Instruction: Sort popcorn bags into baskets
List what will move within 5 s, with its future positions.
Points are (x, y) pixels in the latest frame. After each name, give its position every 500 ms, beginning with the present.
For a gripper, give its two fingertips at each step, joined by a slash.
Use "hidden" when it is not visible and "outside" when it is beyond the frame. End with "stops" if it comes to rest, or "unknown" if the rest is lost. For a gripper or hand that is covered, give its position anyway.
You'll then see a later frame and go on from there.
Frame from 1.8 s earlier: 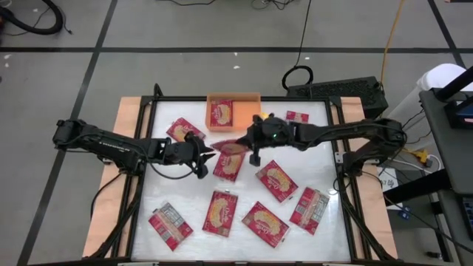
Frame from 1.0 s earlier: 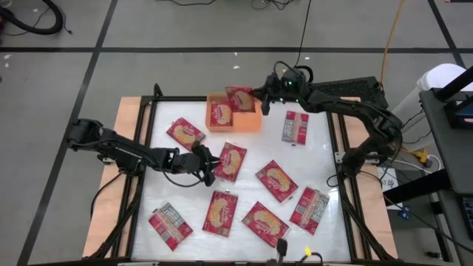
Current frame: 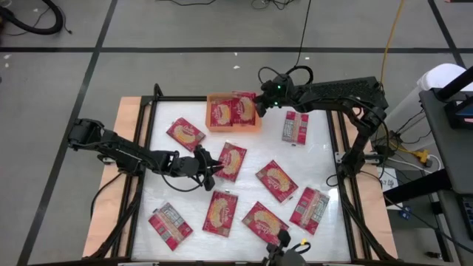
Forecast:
red popcorn bag: (186, 134) (186, 134) (186, 134) (186, 134) (186, 134) (185, 133) (189, 136) (199, 149) (211, 168) (219, 178) (223, 162)
robot's left gripper: (223, 163)/(224, 167) (223, 163)/(224, 167) (221, 162)/(223, 165) (203, 152)/(206, 156) (195, 138)/(203, 147) (194, 141)/(200, 147) (191, 146)/(191, 146) (209, 162)/(209, 162) (210, 178)/(210, 178) (211, 176)/(211, 176) (209, 155)/(211, 160)
robot's right gripper: (253, 100)/(254, 99) (254, 98)/(258, 94) (253, 124)/(255, 118) (264, 155)/(264, 148) (264, 157)/(265, 149) (264, 164)/(264, 156) (264, 163)/(264, 155) (259, 168)/(260, 160) (239, 185)/(238, 173) (220, 185)/(220, 178) (220, 166)/(220, 166)

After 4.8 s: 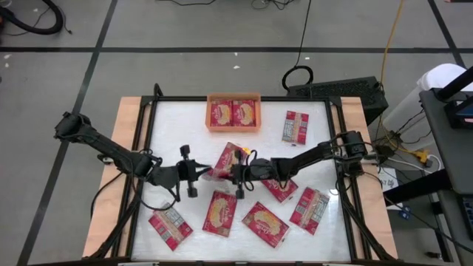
red popcorn bag: (220, 174) (227, 144) (232, 123) (233, 115) (236, 109) (237, 107) (238, 109) (239, 108) (239, 101) (231, 100) (217, 101)
robot's left gripper: (211, 165)/(212, 167) (204, 146)/(211, 157) (218, 141)/(227, 153) (225, 128)/(236, 142) (228, 120)/(233, 126) (228, 118)/(230, 121) (229, 120)/(229, 121) (225, 118)/(226, 119) (227, 113)/(227, 113) (223, 111)/(223, 111) (214, 115)/(215, 116)
robot's right gripper: (218, 175)/(218, 174) (229, 146)/(229, 145) (237, 121)/(237, 120) (239, 112)/(239, 111) (240, 110)/(240, 110) (240, 110)/(241, 110) (239, 113)/(240, 112) (242, 118)/(248, 113) (263, 135)/(267, 124) (271, 152)/(272, 139) (270, 153)/(273, 139)

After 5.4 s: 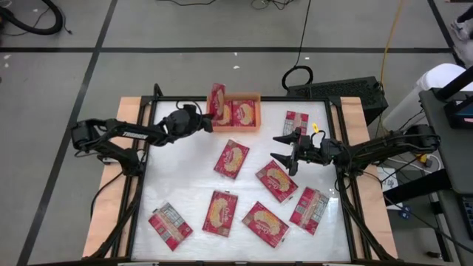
red popcorn bag: (217, 102) (218, 106) (219, 109) (221, 110) stops
red popcorn bag: (296, 128) (296, 128) (296, 128) (296, 128) (296, 128) (296, 128) (295, 128) (295, 127) (292, 130) (282, 141) (275, 151)
robot's left gripper: (214, 114)/(215, 115) (213, 116)/(214, 116) (208, 111)/(213, 112) (205, 110)/(211, 111) (209, 113)/(213, 115) (220, 139)/(223, 143) (222, 152)/(224, 157) (221, 154)/(223, 159) (222, 154)/(224, 159) (242, 153)/(246, 164) (267, 155)/(269, 167)
robot's right gripper: (271, 153)/(273, 139) (271, 150)/(274, 136) (271, 150)/(274, 136) (271, 150)/(274, 137) (270, 150)/(274, 137) (281, 146)/(288, 133) (285, 146)/(287, 135) (286, 141)/(288, 136) (280, 141)/(280, 141) (277, 150)/(277, 149) (275, 159)/(275, 159)

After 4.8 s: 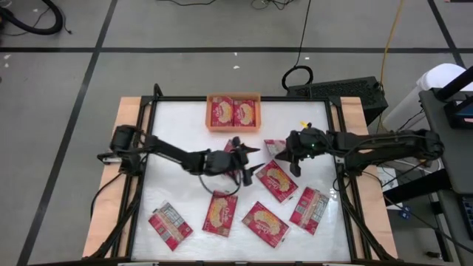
red popcorn bag: (277, 149) (272, 154) (269, 155) (267, 155) (260, 158) (258, 157) (262, 144) (254, 136) (248, 138) (245, 143) (233, 137)
robot's left gripper: (261, 150)/(265, 164) (267, 152)/(269, 164) (268, 157)/(268, 158) (257, 154)/(257, 155) (253, 159)/(253, 159) (252, 154)/(254, 159) (240, 146)/(244, 156) (241, 151)/(246, 161) (242, 145)/(243, 157) (237, 144)/(237, 149) (224, 138)/(224, 139)
robot's right gripper: (276, 157)/(276, 157) (273, 160)/(273, 160) (274, 153)/(274, 153) (274, 155)/(276, 147) (260, 162)/(261, 150) (261, 157)/(261, 156) (270, 143)/(270, 143) (262, 133)/(262, 132) (265, 138)/(265, 138) (262, 140)/(262, 140) (259, 142)/(263, 134)

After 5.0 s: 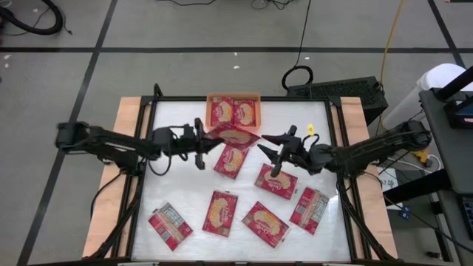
red popcorn bag: (233, 137) (225, 149) (224, 152) (226, 142) (238, 106) (245, 95) (246, 104) (247, 109) stops
robot's left gripper: (224, 138)/(224, 139) (216, 150)/(216, 151) (215, 153)/(215, 154) (212, 139)/(215, 148) (214, 144)/(219, 153) (222, 149)/(226, 158) stops
robot's right gripper: (259, 142)/(263, 134) (240, 148)/(243, 137) (232, 153)/(232, 148) (235, 138)/(235, 138) (245, 105)/(246, 105) (250, 95)/(251, 95) (249, 101)/(250, 100) (249, 102)/(253, 100) (251, 103)/(256, 99) (261, 113)/(263, 111) (261, 118)/(261, 118)

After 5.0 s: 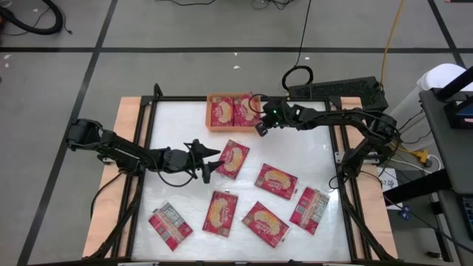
red popcorn bag: (232, 159) (232, 159) (232, 159) (232, 159) (232, 159) (232, 159) (232, 159) (233, 158) (237, 154) (241, 150) (242, 150)
robot's left gripper: (221, 152)/(225, 162) (221, 152)/(225, 162) (221, 150)/(225, 159) (221, 150)/(225, 160) (221, 152)/(225, 162) (212, 165)/(216, 175) (211, 163)/(218, 175) (218, 168)/(220, 173) (225, 161)/(225, 161) (226, 155)/(226, 156) (226, 155)/(226, 155)
robot's right gripper: (261, 118)/(261, 118) (254, 121)/(254, 121) (251, 105)/(251, 105) (256, 105)/(256, 105) (252, 113)/(252, 113) (253, 145)/(253, 145) (259, 159)/(259, 159) (260, 159)/(260, 159) (258, 163)/(259, 162) (249, 163)/(251, 156) (246, 154)/(246, 150)

